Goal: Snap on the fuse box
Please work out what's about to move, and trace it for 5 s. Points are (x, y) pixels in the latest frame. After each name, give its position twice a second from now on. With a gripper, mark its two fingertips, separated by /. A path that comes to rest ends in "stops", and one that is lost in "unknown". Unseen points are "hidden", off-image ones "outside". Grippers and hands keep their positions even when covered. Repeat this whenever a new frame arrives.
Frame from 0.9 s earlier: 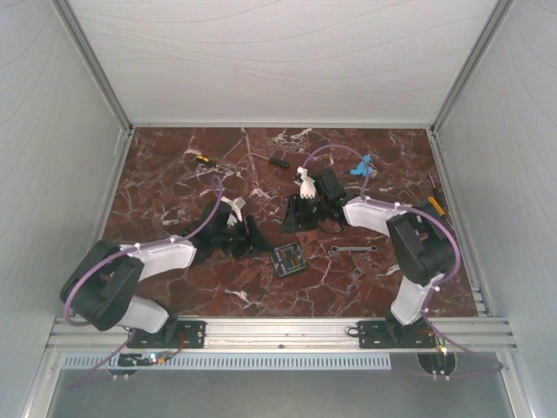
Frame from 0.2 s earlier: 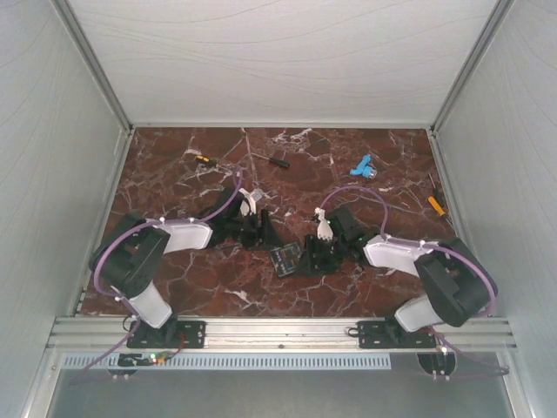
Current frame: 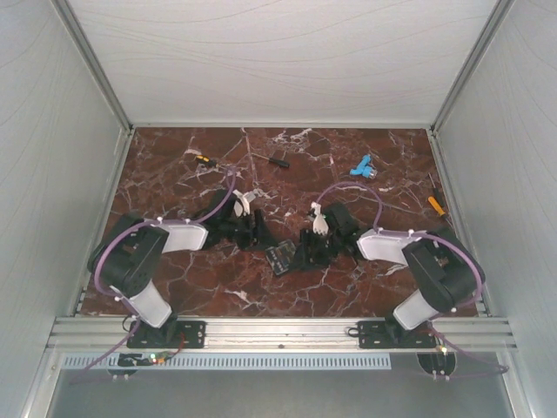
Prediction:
black fuse box with clear cover: (284, 258) (280, 251) (276, 245) (276, 244) (274, 242) (273, 240) (276, 241) stops
left gripper: (269, 249)/(278, 244) (265, 253)/(273, 248) (262, 257)/(269, 252) (262, 257)/(269, 252) (268, 259)/(278, 251) (256, 250)/(268, 243) (255, 246)/(265, 240) (263, 253)/(271, 248) (265, 257)/(272, 252) (251, 242)/(260, 233) (222, 220)/(232, 206)
right gripper: (295, 270)/(289, 266) (293, 263)/(287, 258) (292, 256)/(285, 251) (291, 256)/(285, 250) (285, 235)/(279, 231) (287, 245)/(281, 240) (291, 257)/(285, 251) (293, 258)/(287, 252) (294, 257)/(288, 252) (312, 239)/(307, 232) (343, 215)/(338, 208)

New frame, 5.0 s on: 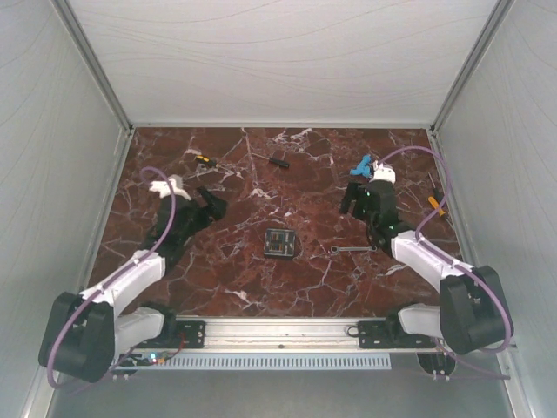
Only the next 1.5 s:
left gripper: (218, 219)/(228, 205) (190, 228)/(205, 219) (183, 225)/(200, 220) (189, 222)/(205, 219)
right gripper: (345, 215)/(339, 208) (368, 226)/(356, 220) (375, 227)/(360, 222) (374, 226)/(359, 220)

